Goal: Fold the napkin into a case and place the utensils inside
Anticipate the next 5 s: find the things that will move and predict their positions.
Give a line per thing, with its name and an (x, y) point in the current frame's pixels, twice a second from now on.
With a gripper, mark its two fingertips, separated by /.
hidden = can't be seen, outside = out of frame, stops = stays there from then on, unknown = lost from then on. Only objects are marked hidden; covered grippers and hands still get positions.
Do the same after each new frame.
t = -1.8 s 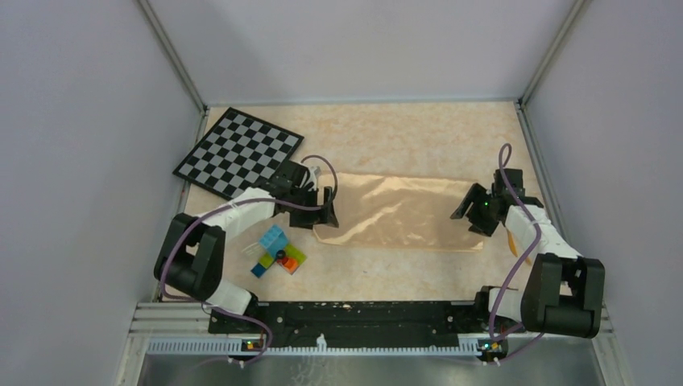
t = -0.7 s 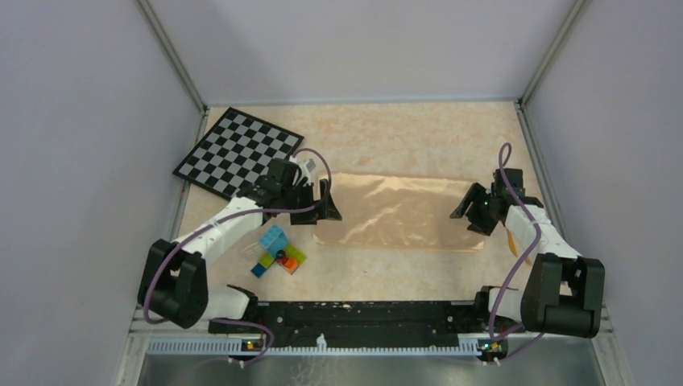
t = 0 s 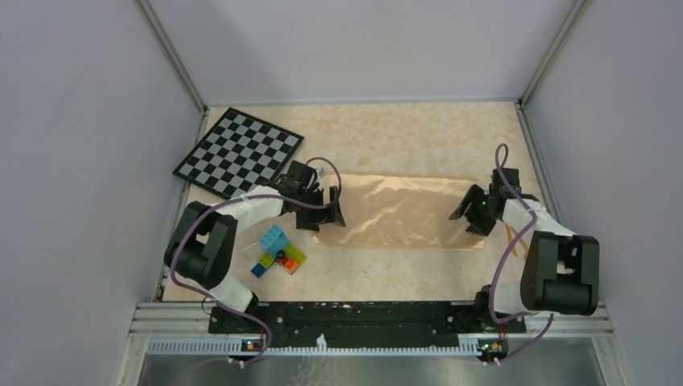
peach cloth napkin: (399, 211) (396, 206) (395, 204) (395, 204) (393, 203) stops
robot's left gripper: (320, 228)/(344, 224) (315, 217)/(339, 214) (307, 224)/(330, 221) (312, 221)/(329, 215) (310, 224)/(324, 218) (310, 224)/(326, 219) (309, 205)/(326, 200) (334, 172)/(346, 165) (327, 156)/(340, 150) (325, 143)/(341, 138) (330, 155)/(345, 148)
robot's right gripper: (451, 218)/(466, 229) (449, 213)/(464, 223) (436, 217)/(452, 224) (351, 181)/(363, 186) (314, 170)/(324, 174) (309, 160)/(319, 165) (333, 156)/(347, 161) (412, 165)/(423, 177) (448, 162)/(457, 176) (448, 158)/(462, 169) (418, 154)/(428, 165)

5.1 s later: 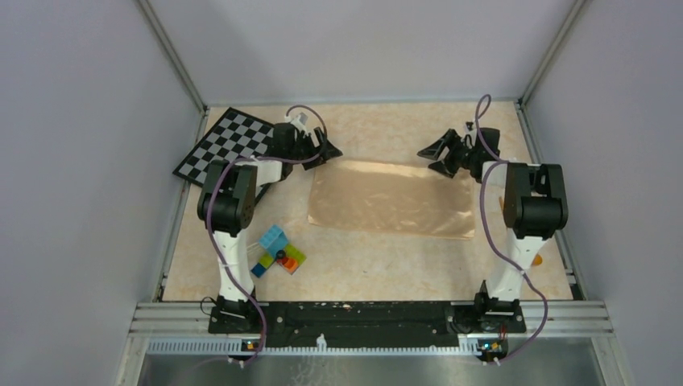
peach cloth napkin: (392, 198) (387, 195) (387, 195) (387, 195) (387, 195) (393, 194) (403, 195) (381, 197) (371, 197) (368, 198) (366, 198)
robot's left gripper: (326, 160)/(341, 153) (320, 157)/(334, 148) (326, 149)/(344, 142) (335, 181)/(353, 184) (323, 188)/(343, 193) (322, 189)/(341, 195) (321, 192)/(340, 198) (316, 194)/(336, 201) (311, 213)/(332, 216) (313, 223)/(331, 221) (313, 222)/(331, 219)
robot's right gripper: (419, 154)/(429, 166) (445, 157)/(455, 169) (457, 171)/(475, 180) (449, 198)/(469, 203) (452, 203)/(460, 204) (475, 200)/(475, 200) (463, 190)/(464, 189) (384, 191)/(384, 191) (359, 188)/(360, 188) (349, 184)/(350, 184) (341, 187)/(341, 187)

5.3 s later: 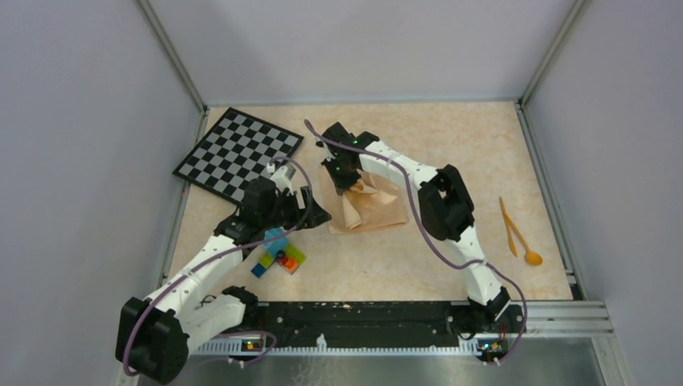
peach cloth napkin: (364, 198) (364, 198) (364, 198) (364, 198) (364, 197) (364, 197) (364, 196) (367, 195) (376, 187) (380, 188) (382, 190)
robot's left gripper: (312, 219)/(330, 216) (309, 215)/(328, 213) (309, 210)/(328, 208) (309, 206)/(328, 204) (313, 206)/(332, 206) (360, 198)/(369, 199) (360, 207)/(366, 208) (326, 209)/(335, 211) (333, 183)/(348, 184) (351, 176)/(365, 176) (346, 211)/(363, 211)
robot's right gripper: (338, 194)/(339, 193) (315, 194)/(336, 188) (360, 179)/(380, 183) (341, 174)/(356, 181) (332, 155)/(350, 159) (380, 190)/(389, 193) (388, 214)/(391, 215) (395, 224)/(398, 225) (429, 180)/(440, 181) (393, 179)/(404, 181) (402, 183)/(412, 183)

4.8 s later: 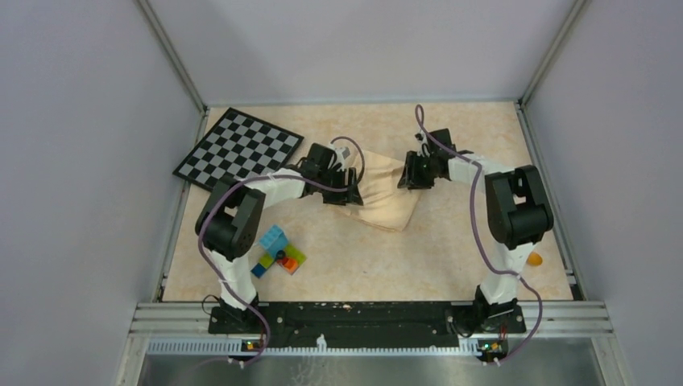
robot's left gripper: (347, 204)/(362, 203) (339, 162)/(353, 159) (343, 195)/(360, 190) (337, 207)/(350, 204) (339, 211)/(349, 209) (338, 214)/(338, 214) (335, 218)/(335, 218) (335, 221)/(335, 221) (335, 221)/(335, 221) (335, 221)/(335, 221) (340, 198)/(340, 198)
robot's right gripper: (399, 186)/(407, 188) (391, 191)/(410, 191) (402, 202)/(422, 208) (412, 224)/(424, 239) (412, 219)/(422, 234) (411, 220)/(417, 232) (406, 223)/(410, 233) (409, 229)/(412, 236) (409, 226)/(410, 232) (408, 227)/(409, 230) (411, 214)/(412, 214)

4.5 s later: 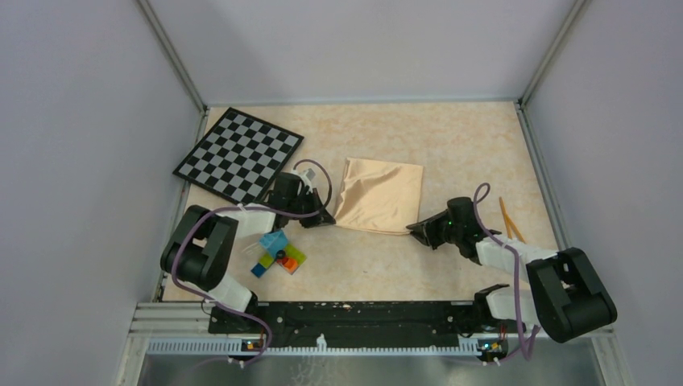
peach cloth napkin: (380, 197) (382, 186) (383, 174) (383, 167) (382, 164) (379, 169) (376, 174) stops
robot's left gripper: (335, 221)/(335, 221) (339, 203)/(339, 203) (355, 117)/(355, 117) (354, 91)/(354, 91) (352, 98)/(352, 98) (342, 147)/(342, 147) (341, 112)/(341, 112) (344, 126)/(344, 126) (344, 116)/(344, 116) (344, 121)/(344, 121) (343, 116)/(343, 116)
robot's right gripper: (408, 227)/(409, 230) (410, 218)/(411, 218) (422, 123)/(422, 123) (422, 101)/(422, 102) (419, 106)/(419, 106) (411, 158)/(411, 158) (416, 118)/(416, 118) (406, 130)/(406, 130) (404, 116)/(404, 116) (407, 126)/(407, 126) (408, 122)/(408, 122)

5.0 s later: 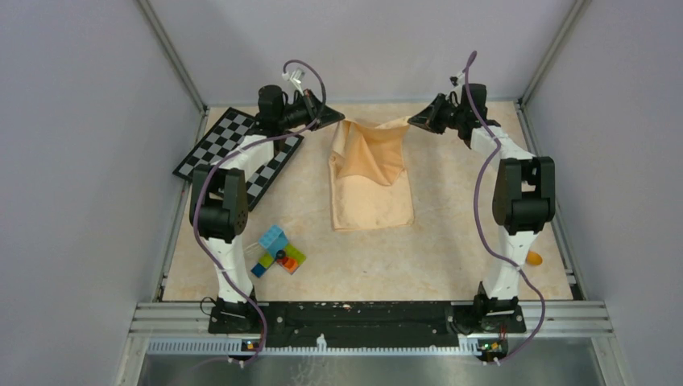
peach cloth napkin: (371, 175) (371, 174) (371, 177) (370, 184) (369, 187) (368, 189) (369, 191) (366, 194) (361, 197) stops
robot's left gripper: (343, 116)/(343, 116) (342, 116)/(342, 116) (342, 122)/(342, 122) (337, 131)/(337, 131) (337, 131)/(337, 131) (337, 132)/(337, 132) (332, 145)/(332, 145) (320, 173)/(320, 173) (319, 182)/(319, 182) (311, 179)/(311, 179) (304, 179)/(304, 179)
robot's right gripper: (408, 122)/(408, 122) (413, 120)/(413, 121) (412, 124)/(412, 124) (368, 171)/(368, 171) (348, 174)/(348, 174) (330, 171)/(330, 171) (339, 176)/(339, 177) (353, 195)/(353, 195) (348, 206)/(348, 206) (333, 198)/(333, 198) (323, 202)/(331, 205)

